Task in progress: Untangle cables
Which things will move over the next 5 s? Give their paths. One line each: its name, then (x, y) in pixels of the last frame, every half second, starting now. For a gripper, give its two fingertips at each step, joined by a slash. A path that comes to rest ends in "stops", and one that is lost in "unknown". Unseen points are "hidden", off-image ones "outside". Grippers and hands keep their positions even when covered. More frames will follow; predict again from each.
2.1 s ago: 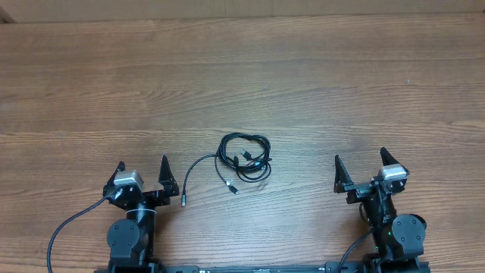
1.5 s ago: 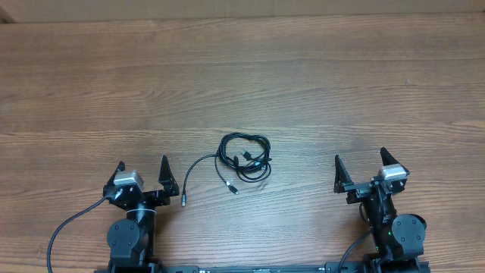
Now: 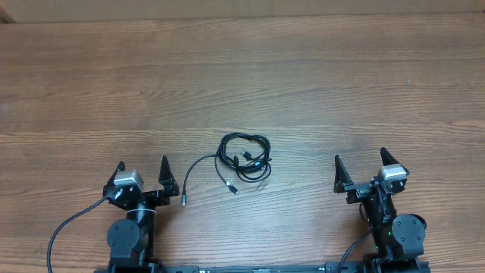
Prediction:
robot's left gripper: (125, 163)/(163, 157) (125, 163)/(163, 157) (125, 163)/(163, 157) (125, 163)/(163, 157) (125, 163)/(163, 157) (125, 163)/(163, 157) (125, 163)/(163, 157) (125, 163)/(163, 157) (127, 162)/(166, 157) (125, 164)/(169, 167) (117, 168)/(167, 171)
robot's right gripper: (339, 157)/(380, 150) (339, 157)/(380, 150) (339, 157)/(380, 150) (339, 157)/(380, 150) (339, 157)/(380, 150) (339, 157)/(380, 150) (339, 157)/(380, 150) (339, 157)/(380, 150) (339, 157)/(380, 150) (349, 159)/(392, 149) (364, 168)/(411, 155)

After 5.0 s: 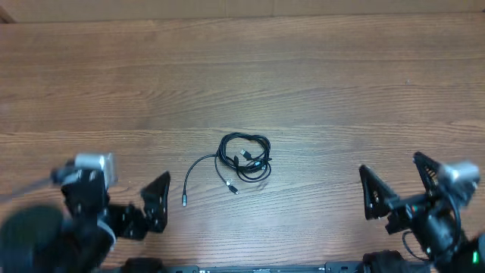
tangled black cable bundle: (238, 161) (238, 161) (238, 161) (238, 161) (238, 161) (240, 159) (243, 152) (245, 140) stops
robot's left gripper: (117, 168)/(167, 171) (148, 141)/(188, 133) (202, 134)/(202, 134) (210, 140)/(221, 139) (212, 133)/(226, 133) (220, 144)/(228, 144) (228, 138)/(229, 138) (234, 119)/(235, 119) stops
robot's right gripper: (364, 168)/(411, 155) (316, 128)/(348, 122) (300, 128)/(301, 128) (277, 144)/(297, 150) (278, 152)/(296, 161) (275, 147)/(293, 156) (268, 145)/(287, 154) (256, 150)/(282, 161) (250, 149)/(280, 168) (243, 142)/(264, 164) (251, 139)/(266, 156)

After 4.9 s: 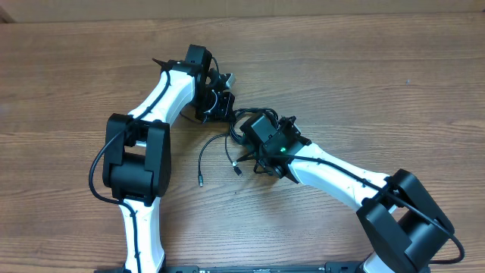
tangled black cable bundle: (246, 138) (249, 138) (249, 138) (249, 138) (250, 138) (246, 137) (243, 132) (249, 129) (259, 132) (263, 133) (264, 135)
robot's left gripper: (235, 119)/(235, 119) (239, 120)/(241, 120) (235, 121)/(245, 121) (229, 123)/(240, 123) (238, 126)/(238, 126) (229, 122)/(229, 122) (235, 121)/(235, 121) stops
robot's right gripper: (249, 138)/(266, 157) (256, 142)/(262, 150) (258, 145)/(260, 147) (259, 146)/(259, 146) (259, 146)/(259, 146) (251, 135)/(251, 135) (246, 125)/(246, 125) (269, 106)/(269, 106) (292, 116)/(292, 116) (311, 134)/(312, 134) (322, 137)/(327, 142)

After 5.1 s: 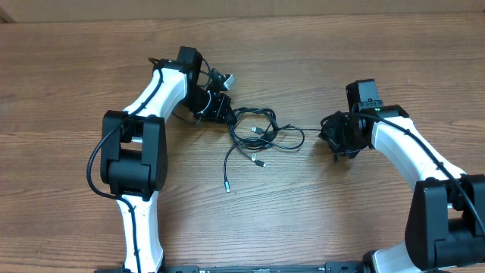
robot's right gripper: (321, 137)/(330, 145) (308, 135)/(337, 154) (325, 137)/(356, 154) (287, 115)/(303, 126) (274, 147)/(279, 151) (273, 147)/(280, 157) (276, 150)/(281, 156) (292, 144)/(292, 144) (319, 145)/(319, 145) (333, 141)/(336, 142) (317, 134)/(342, 146)

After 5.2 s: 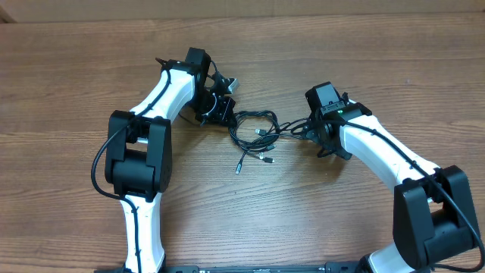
tangled black cable bundle: (270, 134) (270, 134) (271, 134) (272, 133) (267, 124) (262, 119) (259, 120) (259, 126) (258, 133) (259, 133) (262, 134)
robot's right gripper: (314, 133)/(342, 147) (304, 125)/(331, 140) (324, 141)/(352, 156) (359, 154)/(391, 168) (360, 149)/(390, 169) (320, 137)/(352, 154) (279, 110)/(306, 121) (302, 116)/(336, 126) (301, 91)/(332, 107) (273, 98)/(301, 110) (293, 123)/(311, 129)

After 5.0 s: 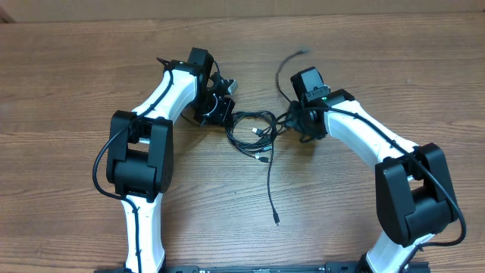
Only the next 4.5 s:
tangled black cable bundle: (262, 134) (267, 140) (275, 145) (284, 151) (283, 149) (271, 148) (260, 148) stops
robot's left gripper: (232, 124)/(232, 124) (232, 124)/(232, 124) (232, 124)/(232, 124) (246, 127)/(246, 127) (247, 123)/(247, 123) (232, 113)/(232, 113) stops
robot's right gripper: (293, 123)/(311, 129) (307, 142)/(335, 149) (315, 134)/(348, 145) (320, 122)/(348, 139) (308, 137)/(331, 151) (268, 151)/(291, 162) (240, 156)/(256, 163) (257, 135)/(270, 147) (269, 133)/(285, 137) (265, 111)/(275, 115)

